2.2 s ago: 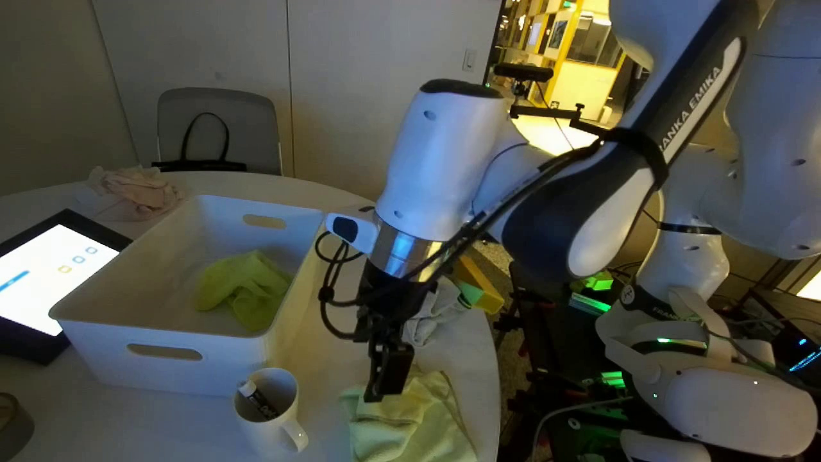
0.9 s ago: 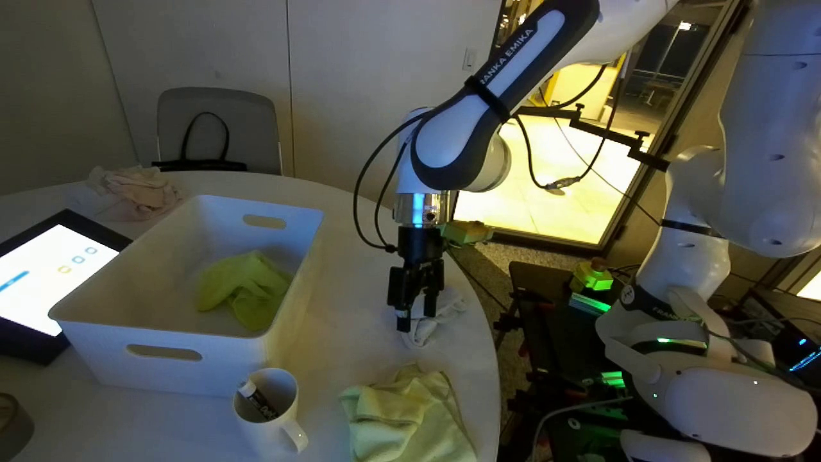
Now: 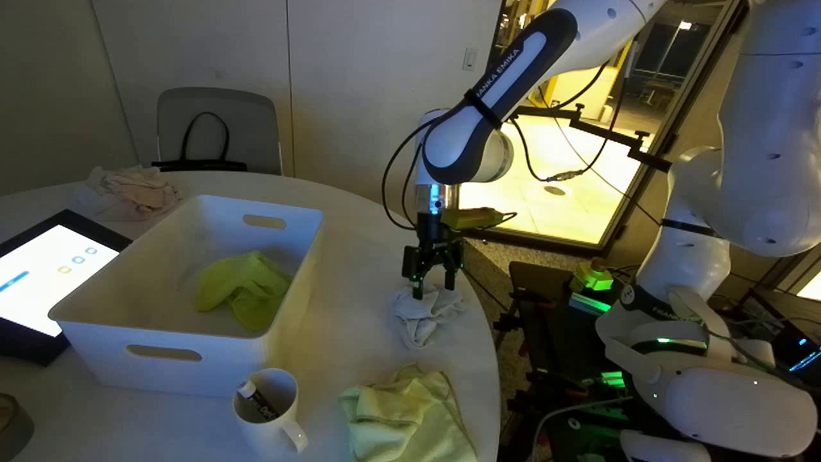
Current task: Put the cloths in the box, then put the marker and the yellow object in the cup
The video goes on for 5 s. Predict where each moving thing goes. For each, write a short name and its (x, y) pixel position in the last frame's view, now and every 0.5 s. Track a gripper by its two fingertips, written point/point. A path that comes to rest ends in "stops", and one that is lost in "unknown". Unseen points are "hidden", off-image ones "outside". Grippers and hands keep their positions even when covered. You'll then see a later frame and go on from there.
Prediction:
gripper: (449, 289)/(420, 299) (449, 293)/(419, 302) (439, 290)/(410, 298) (430, 287)/(399, 295) (421, 297)/(397, 304) (413, 304)/(406, 306) (410, 295)/(406, 296) (414, 258)/(410, 259) (427, 256)/(412, 262) (436, 287)/(409, 302) (442, 309)/(415, 324)

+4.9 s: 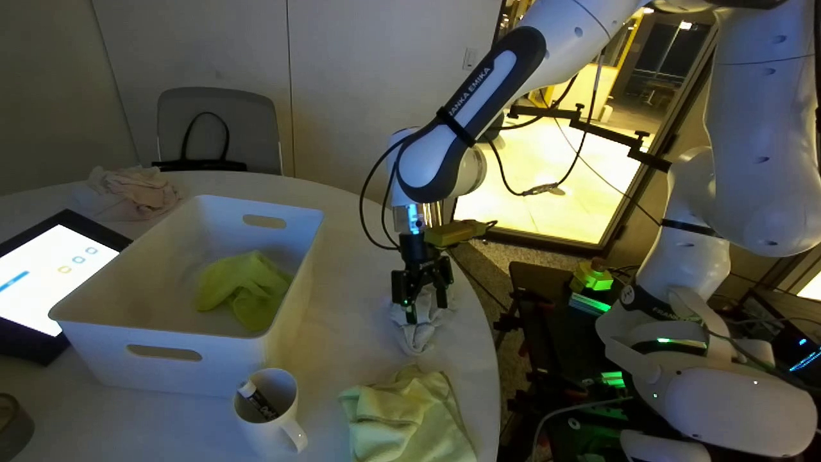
white cloth: (419, 317) (421, 317) (421, 317) (419, 319) (417, 321) (416, 316) (413, 291) (411, 241) (408, 192) (381, 155) (326, 133)
small yellow block: hidden hidden hidden hidden hidden hidden (412, 311) (421, 311) (430, 311) stops
gripper: (442, 307)/(415, 323) (436, 310)/(409, 325) (423, 310)/(394, 323) (415, 318)/(397, 326) (407, 323)/(405, 324) (407, 314)/(404, 315) (413, 260)/(409, 261) (430, 192)/(426, 192) (433, 130)/(428, 129) (406, 76)/(402, 75) (343, 37)/(338, 36)

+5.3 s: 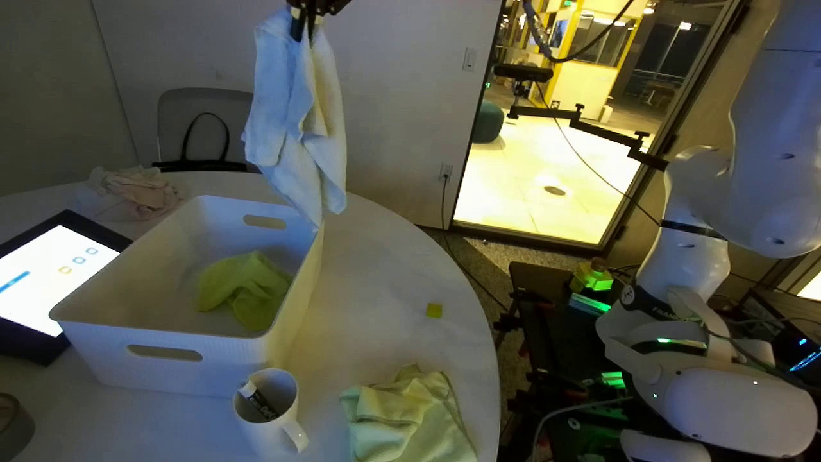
white cloth: (296, 121) (249, 149) (246, 233) (244, 289) stops
gripper: (301, 37)/(295, 36) (248, 61)/(240, 60) (264, 72)/(224, 71) (305, 150)/(257, 164) (366, 226)/(324, 244) (429, 304)/(392, 320) (467, 324)/(430, 336) (473, 320)/(433, 328) (476, 328)/(435, 333) (469, 326)/(428, 324) (466, 327)/(427, 324)

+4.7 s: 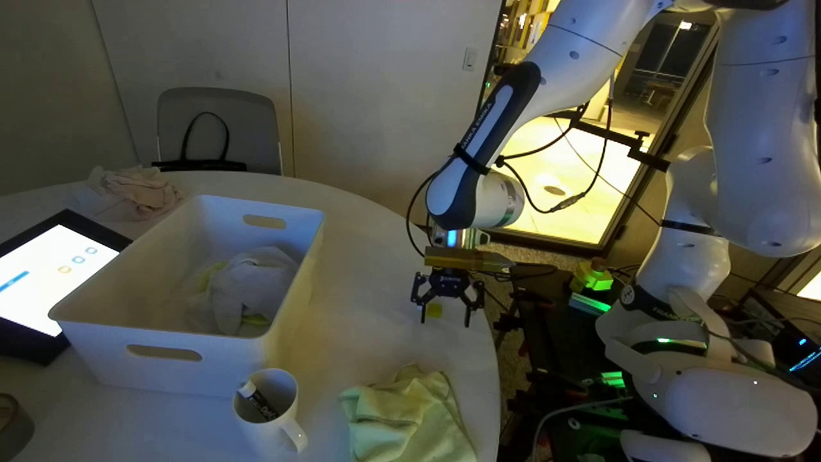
gripper: (465, 325)/(425, 322) (466, 328)/(427, 325) (459, 320)/(421, 315) (451, 318)/(415, 312) (450, 319)/(416, 313) (444, 322)/(426, 318) (446, 317)/(428, 315) (449, 294)/(430, 294) (443, 275)/(424, 276) (452, 285)/(422, 288) (458, 302)/(419, 306)

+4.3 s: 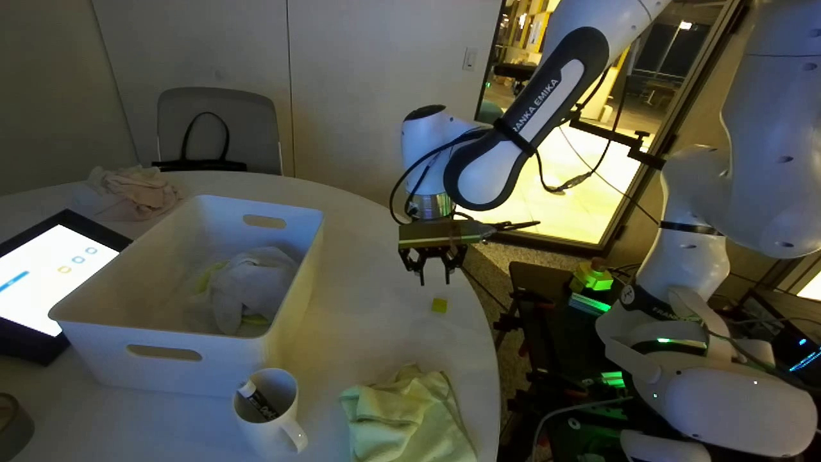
gripper: (446, 280)/(423, 282) (458, 295)/(419, 299) (459, 312)/(420, 315) (461, 313)/(423, 315) (460, 312)/(422, 313) (459, 310)/(423, 309) (460, 308)/(424, 306) (459, 306)/(424, 305) (454, 300)/(419, 298) (445, 295)/(410, 292) (445, 296)/(410, 294)

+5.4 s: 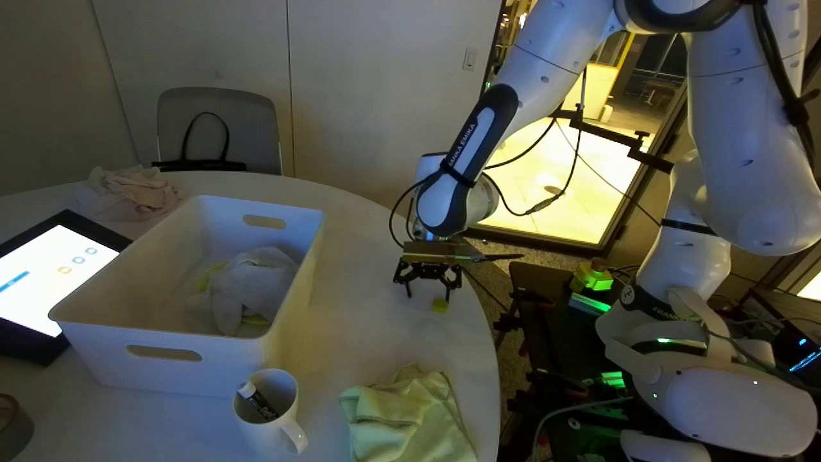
gripper: (445, 300)/(410, 299) (447, 306)/(411, 304) (449, 308)/(413, 306) (455, 316)/(419, 314) (457, 320)/(420, 316) (457, 321)/(420, 316) (459, 321)/(422, 314) (461, 321)/(425, 313) (463, 319)/(427, 311) (463, 318)/(428, 310) (459, 318)/(435, 313)

